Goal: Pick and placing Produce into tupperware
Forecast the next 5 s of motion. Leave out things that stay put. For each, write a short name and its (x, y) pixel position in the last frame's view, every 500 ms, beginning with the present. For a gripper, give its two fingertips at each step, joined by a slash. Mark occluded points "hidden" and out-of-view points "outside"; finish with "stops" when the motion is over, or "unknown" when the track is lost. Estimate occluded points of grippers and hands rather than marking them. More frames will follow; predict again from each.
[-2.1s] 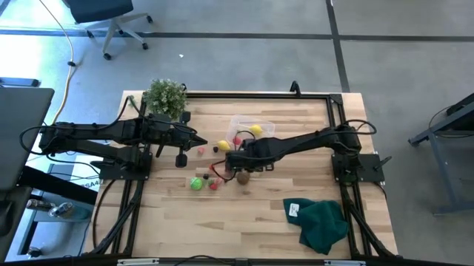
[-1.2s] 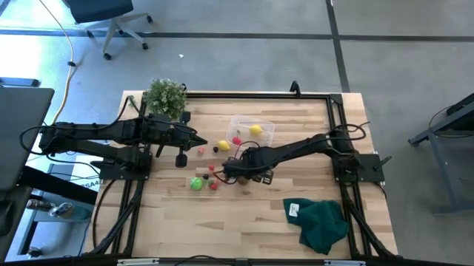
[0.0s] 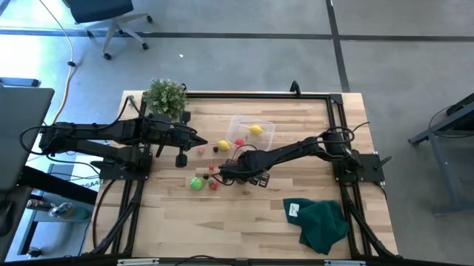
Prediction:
brown kiwi: (243, 177) (243, 177) (243, 177) (243, 177) (243, 177) (243, 177) (243, 178) (242, 180) hidden hidden (257, 128)
robot's right gripper: (238, 173)/(247, 177) (237, 174)/(250, 180) (238, 176)/(251, 181) (239, 176)/(252, 181) (240, 177)/(250, 181) (239, 177)/(249, 181) (239, 177)/(249, 181) (238, 177)/(248, 181) (235, 172)/(245, 175) (239, 149)/(250, 152) (250, 125)/(260, 124)

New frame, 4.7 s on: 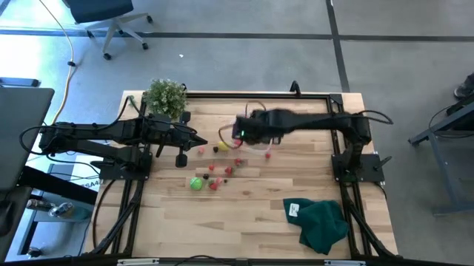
brown kiwi: hidden (257, 128) (253, 138) stops
robot's right gripper: (245, 135)/(256, 137) (251, 128)/(261, 126) (247, 139)/(256, 136) (246, 143)/(255, 140) (245, 143)/(256, 139) (245, 144)/(256, 140) (246, 136)/(257, 131) (249, 121)/(262, 116) (268, 146)/(280, 143) (272, 159)/(281, 154) (269, 156)/(276, 149)

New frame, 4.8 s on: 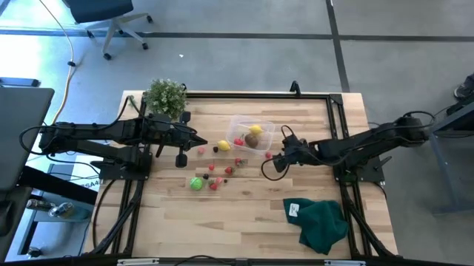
small red strawberry: (268, 154) (268, 154) (268, 154) (268, 155) (268, 155) (268, 156) (268, 156) (267, 160) (265, 166) (265, 153) (262, 117)
robot's right gripper: (272, 156)/(281, 150) (268, 157)/(276, 151) (265, 157)/(273, 152) (265, 157)/(272, 152) (266, 158)/(271, 153) (265, 157)/(270, 151) (267, 157)/(270, 153) (267, 157)/(269, 154) (266, 169)/(267, 166) (264, 158)/(265, 155) (262, 119)/(264, 115)

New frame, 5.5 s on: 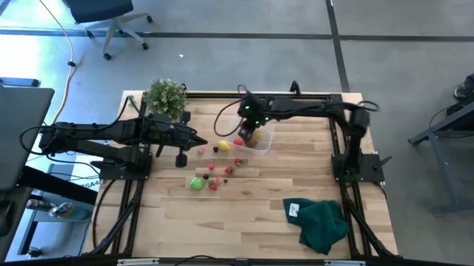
robot's right gripper: (242, 128)/(244, 125) (242, 135)/(244, 132) (241, 135)/(244, 131) (241, 135)/(244, 131) (242, 134)/(244, 130) (242, 134)/(244, 130) (242, 134)/(244, 130) (241, 136)/(245, 131) (240, 131)/(245, 125) (257, 139)/(261, 132) (266, 135)/(270, 128)

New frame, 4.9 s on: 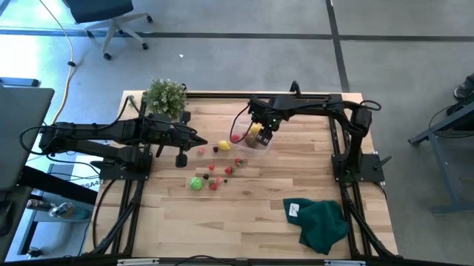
robot's right gripper: (264, 136)/(269, 129) (268, 127)/(272, 120) (267, 124)/(271, 117) (264, 116)/(269, 110) (280, 142)/(285, 135) (255, 162)/(259, 155) (239, 167)/(244, 160) (237, 165)/(241, 157) stops

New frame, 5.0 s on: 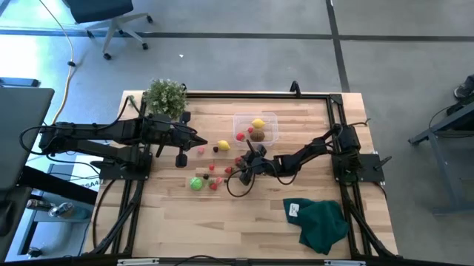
red strawberry with green leaves: (239, 162) (239, 162) (238, 161) (240, 145) (248, 129) (257, 120) hidden hidden hidden hidden (252, 133)
robot's right gripper: (236, 164)/(240, 157) (236, 164)/(240, 158) (235, 163)/(238, 159) (231, 157)/(235, 152) (249, 126)/(253, 122) (251, 126)/(255, 123) (242, 127)/(246, 123) (247, 128)/(251, 125) (245, 129)/(249, 126) (244, 129)/(249, 125) (240, 126)/(246, 122)

